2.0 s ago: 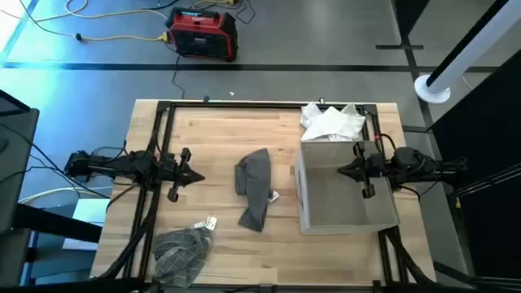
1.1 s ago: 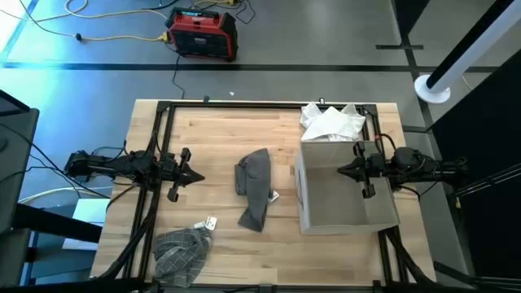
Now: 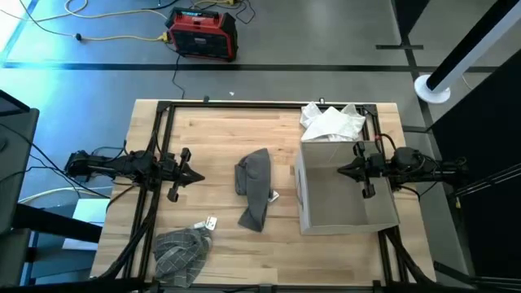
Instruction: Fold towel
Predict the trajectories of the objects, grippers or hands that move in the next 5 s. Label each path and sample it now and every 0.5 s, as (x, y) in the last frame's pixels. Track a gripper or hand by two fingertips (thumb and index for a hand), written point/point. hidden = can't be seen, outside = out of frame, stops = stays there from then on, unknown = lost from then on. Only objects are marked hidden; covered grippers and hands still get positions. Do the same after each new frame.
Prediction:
grey fabric storage bin: (346, 187) (346, 187) (346, 187) (346, 187) (346, 187) (346, 187) (346, 187) (346, 187) (346, 187) (344, 186) (332, 174)
robot's left gripper: (204, 179)/(204, 179) (204, 170)/(204, 170) (179, 131)/(179, 131) (189, 121)/(189, 121) (212, 133)/(212, 133) (214, 130)/(214, 130) (210, 119)/(211, 119) (208, 135)/(210, 140) (200, 151)/(202, 156) stops
robot's right gripper: (336, 171)/(336, 171) (336, 170)/(336, 170) (358, 128)/(358, 128) (350, 124)/(350, 124) (326, 140)/(326, 140) (321, 143)/(321, 143) (326, 141)/(326, 141) (340, 140)/(342, 138) (343, 150)/(345, 140) (340, 148)/(342, 141) (334, 135)/(334, 135)

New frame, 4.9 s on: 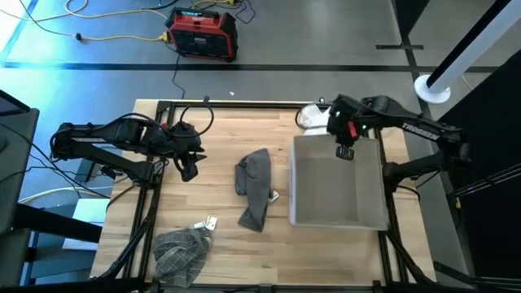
grey fabric storage bin: (338, 182) (309, 140) (283, 126) (257, 111) (252, 109) stops
dark grey towel: (255, 188) (255, 188) (254, 192) (254, 197) (254, 198) (254, 198) (254, 199) (254, 198) (256, 195) stops
black and red handheld device: hidden hidden hidden (282, 277) (290, 274) (301, 272) (307, 268) (295, 266) (280, 271) hidden hidden
human hand: outside outside outside (287, 269)/(294, 260) outside outside outside outside (282, 260)/(284, 250) outside outside
robot's right gripper: (337, 142)/(337, 142) (322, 93)/(322, 93) (281, 74)/(281, 74) (267, 78)/(267, 78) (271, 75)/(274, 68) (293, 75)/(298, 69) (285, 81)/(289, 75) (279, 84)/(279, 83) (262, 74)/(262, 74) (262, 73)/(262, 70) (267, 66)/(269, 56)

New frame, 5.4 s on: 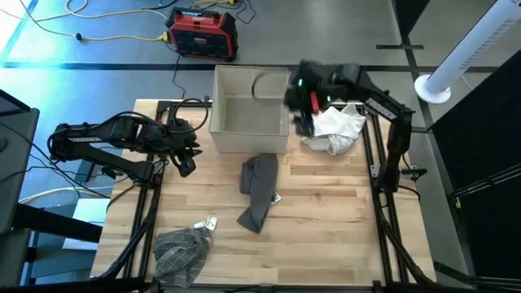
robot's left gripper: (199, 146)/(201, 151) (202, 151)/(205, 156) (201, 173)/(202, 179) (201, 173)/(202, 178) (200, 173)/(202, 178) (197, 171)/(199, 177) (203, 173)/(203, 179) (203, 178)/(202, 184) (203, 176)/(203, 182) (208, 184)/(209, 190) (204, 196)/(205, 202)
robot's right gripper: (290, 121)/(291, 111) (291, 176)/(286, 166) (290, 184)/(288, 175) (278, 184)/(275, 177) (274, 178)/(271, 171) (268, 171)/(268, 171) (257, 142)/(257, 142) (248, 168)/(248, 168) (248, 167)/(249, 166) (274, 172)/(276, 162) (273, 177)/(273, 169)

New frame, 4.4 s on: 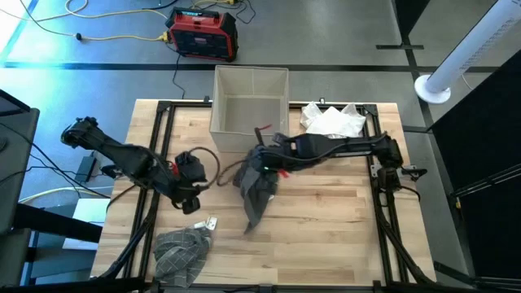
robot's left gripper: (207, 182)/(208, 187) (206, 194)/(207, 200) (200, 202)/(201, 208) (202, 198)/(203, 204) (207, 194)/(208, 200) (228, 213)/(229, 219) (244, 234)/(246, 244) (247, 226)/(252, 237) (246, 238)/(246, 238) (237, 224)/(239, 226) (247, 223)/(253, 230)
robot's right gripper: (263, 170)/(266, 162) (275, 174)/(275, 165) (267, 172)/(268, 165) (269, 159)/(270, 158) (281, 169)/(281, 169) (302, 169)/(302, 169) (325, 163)/(325, 163) (330, 167)/(330, 167) (330, 167)/(330, 167) (330, 168)/(330, 168) (332, 171)/(332, 171)

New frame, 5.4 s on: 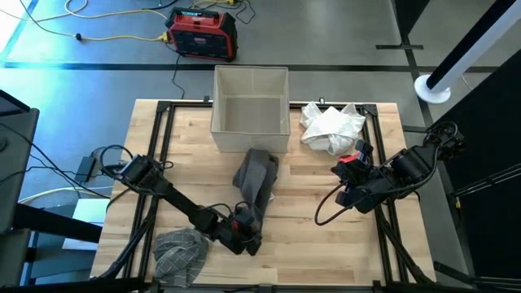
dark grey towel: (256, 186) (253, 199) (244, 212) (244, 211) (244, 210) (243, 209) (259, 187) (268, 165) (265, 141) (273, 165) (283, 199)
robot's left gripper: (255, 232)/(260, 237) (241, 250)/(241, 250) (198, 231)/(198, 231) (194, 213)/(194, 213) (193, 219)/(193, 219) (195, 217)/(195, 217) (200, 189)/(200, 189) (197, 137)/(197, 137) (188, 108)/(188, 108) (173, 175)/(173, 175) (182, 165)/(182, 165)
robot's right gripper: (332, 169)/(332, 169) (333, 176)/(333, 176) (317, 195)/(317, 195) (286, 220)/(285, 216) (273, 228)/(273, 219) (281, 217)/(281, 217) (305, 163)/(305, 162) (341, 108)/(341, 107) (356, 96)/(356, 95) (404, 202)/(403, 200) (409, 172)/(409, 172)

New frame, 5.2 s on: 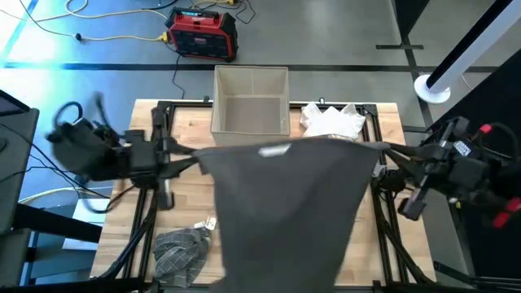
dark grey towel: (287, 213) (279, 195) (274, 188) (273, 197) (271, 206) (271, 211) (272, 212) stops
robot's left gripper: (212, 152)/(212, 152) (212, 128)/(212, 128) (211, 120)/(211, 120) (210, 159)/(210, 159) (219, 216)/(219, 216) (219, 240)/(219, 241) (211, 240)/(211, 249) (226, 192)/(227, 192) (228, 181)/(228, 181) (216, 186)/(216, 186) (228, 197)/(228, 197)
robot's right gripper: (384, 145)/(384, 145) (359, 142)/(360, 141) (344, 139)/(344, 139) (335, 180)/(335, 179) (331, 225)/(331, 224) (332, 247)/(332, 246) (333, 243)/(333, 234) (315, 194)/(315, 194) (312, 188)/(312, 188) (324, 190)/(324, 190) (321, 187)/(321, 187)

